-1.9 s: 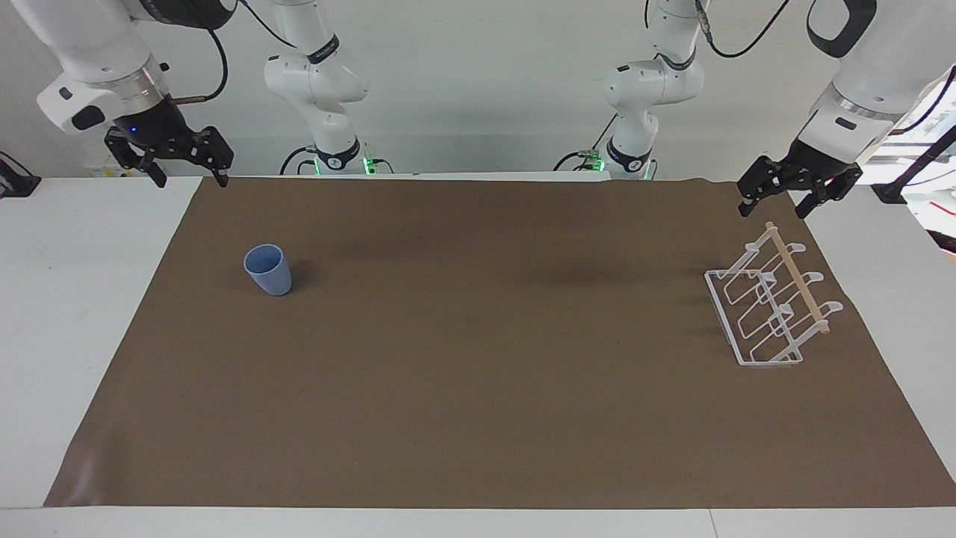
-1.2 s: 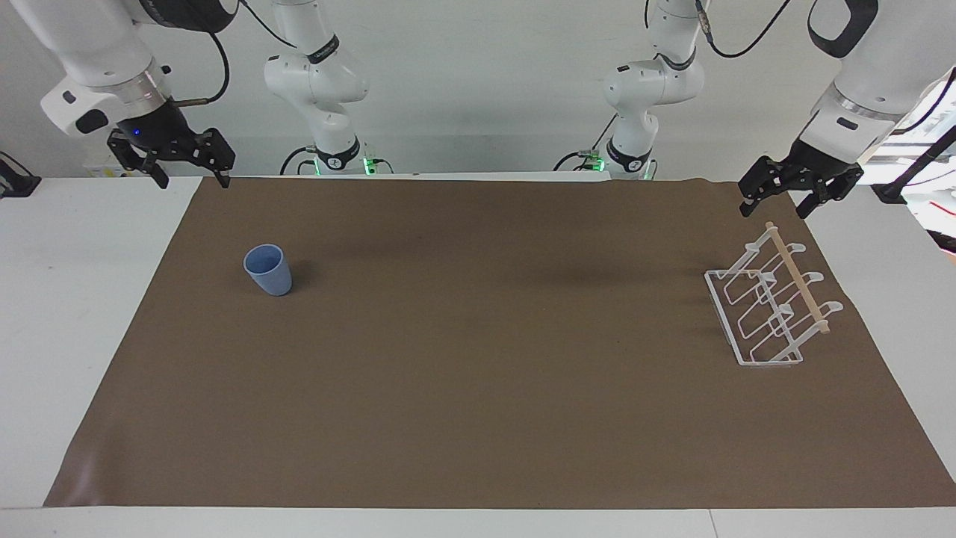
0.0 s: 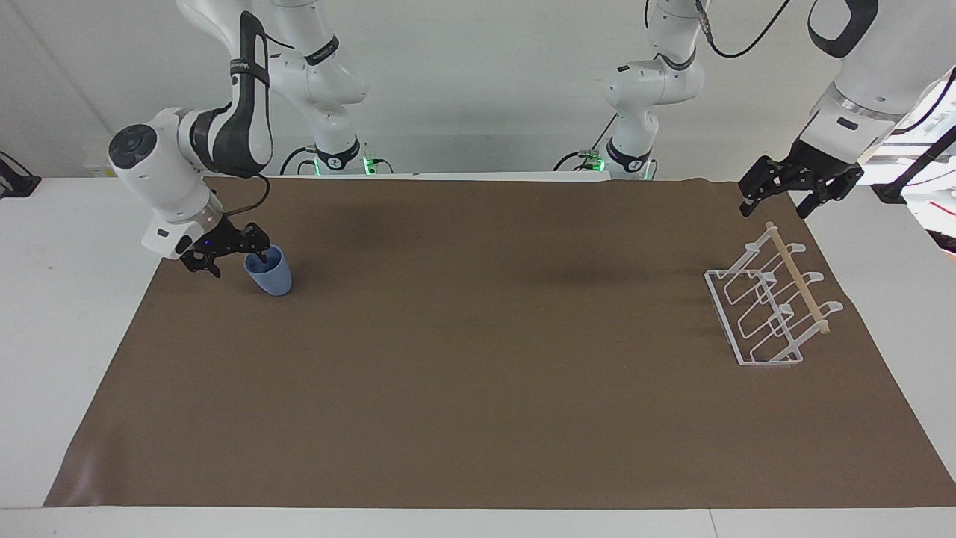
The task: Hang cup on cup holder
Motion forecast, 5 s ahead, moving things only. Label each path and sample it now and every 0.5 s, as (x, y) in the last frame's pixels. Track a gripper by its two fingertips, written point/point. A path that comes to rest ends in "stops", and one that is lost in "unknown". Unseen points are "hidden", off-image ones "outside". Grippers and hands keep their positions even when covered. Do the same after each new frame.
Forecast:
blue cup: (267, 269) (270, 270) (294, 263) (352, 247) (448, 218) (534, 197) (540, 198) stops
robot's left gripper: (747, 212)/(800, 213) (747, 212)/(800, 213) (746, 213)/(798, 214) (745, 215)/(796, 213) (728, 233)/(759, 217) (690, 233)/(688, 200) (637, 216)/(627, 181) (584, 199)/(578, 166) (576, 213)/(570, 180) (573, 219)/(569, 194) (572, 218)/(568, 195)
robot's right gripper: (220, 274)/(262, 260) (239, 281)/(267, 269) (262, 276)/(264, 275) (336, 257)/(337, 256) (451, 220)/(451, 219) (529, 196)/(529, 196) stops

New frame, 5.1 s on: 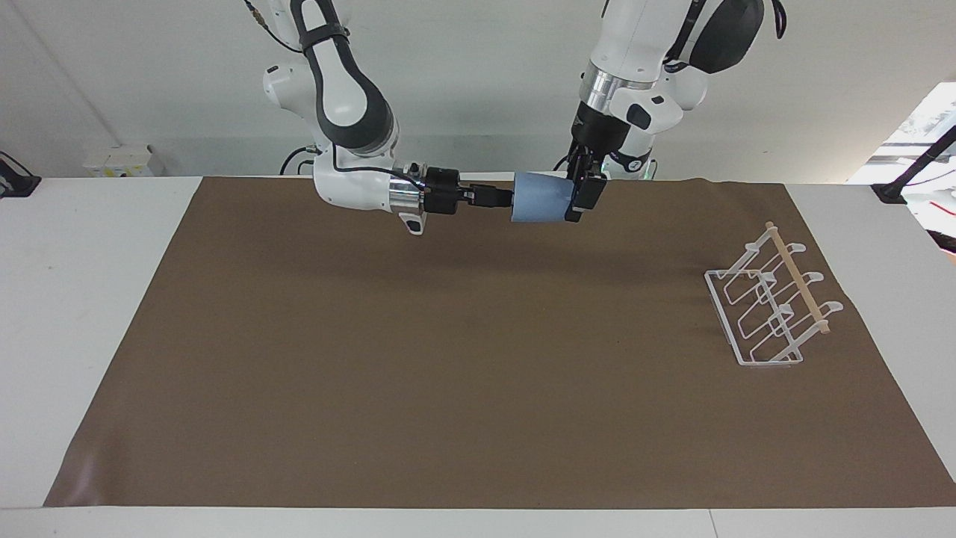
blue cup: (547, 199) (568, 207) (654, 227) (750, 258) (808, 280) (802, 297) (795, 304) (781, 311) (767, 321) stops
robot's left gripper: (572, 218)/(568, 195) (597, 228)/(590, 204) (677, 243)/(675, 217) (777, 268)/(779, 236) (833, 295)/(837, 258) (826, 320)/(828, 284) (826, 323)/(826, 288) (811, 325)/(812, 291) (801, 338)/(802, 291) (796, 342)/(803, 295) (751, 303)/(780, 268)
robot's right gripper: (533, 199)/(535, 200) (482, 212)/(497, 207) (334, 243)/(370, 239) (237, 239)/(286, 244) (181, 191)/(237, 194) (190, 190)/(246, 193) stops

